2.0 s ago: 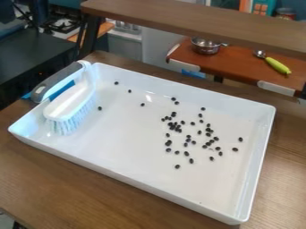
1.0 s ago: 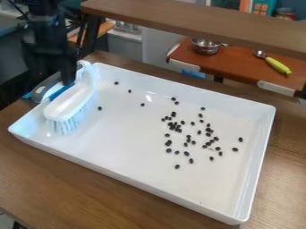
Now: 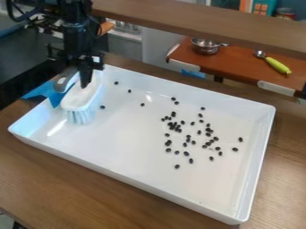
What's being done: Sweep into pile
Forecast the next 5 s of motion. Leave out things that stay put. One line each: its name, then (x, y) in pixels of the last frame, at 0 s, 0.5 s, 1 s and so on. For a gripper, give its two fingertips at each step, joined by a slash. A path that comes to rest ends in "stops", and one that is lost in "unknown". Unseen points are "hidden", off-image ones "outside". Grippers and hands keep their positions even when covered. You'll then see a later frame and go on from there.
white scrub brush with gray handle: (80, 93) (87, 89) (91, 87) (122, 96) (152, 105) (182, 113) (221, 112) (239, 90) (186, 81) (152, 100) (140, 108)
black beans: (185, 131) (185, 131) (186, 131) (192, 133) (197, 135) (203, 137) (226, 145) (241, 148) stops
black robot gripper: (69, 84)/(84, 88) (76, 80)/(90, 84) (80, 78)/(94, 82) (110, 87)/(127, 91) (140, 95)/(159, 100) (170, 103)/(191, 108) (208, 100)/(233, 103) (224, 75)/(251, 76) (170, 68)/(195, 69) (136, 89)/(160, 93) (125, 95)/(150, 99)

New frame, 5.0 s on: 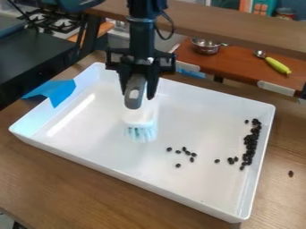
white scrub brush with gray handle: (140, 108) (142, 124) (140, 139) (164, 137) (194, 130) (211, 127) (228, 124) (202, 106) (176, 88) (150, 75) (124, 86)
black robot gripper: (125, 95)/(150, 99) (128, 113)/(153, 118) (129, 127)/(153, 132) (155, 129)/(180, 132) (197, 127)/(223, 126) (219, 123)/(245, 119) (241, 119)/(268, 112) (215, 99)/(239, 91) (189, 79)/(210, 70) (162, 66)/(180, 56) (128, 76)/(145, 65)

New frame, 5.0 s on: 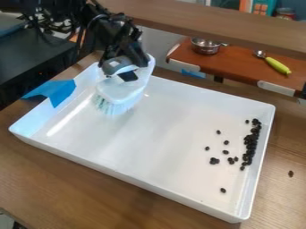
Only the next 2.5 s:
white scrub brush with gray handle: (124, 86) (116, 93) (115, 92) (112, 91) (118, 92) (120, 93)
black robot gripper: (128, 76)/(145, 65) (110, 87)/(127, 73) (95, 86)/(118, 73) (78, 71)/(107, 71) (90, 66)/(118, 73) (95, 63)/(124, 65)

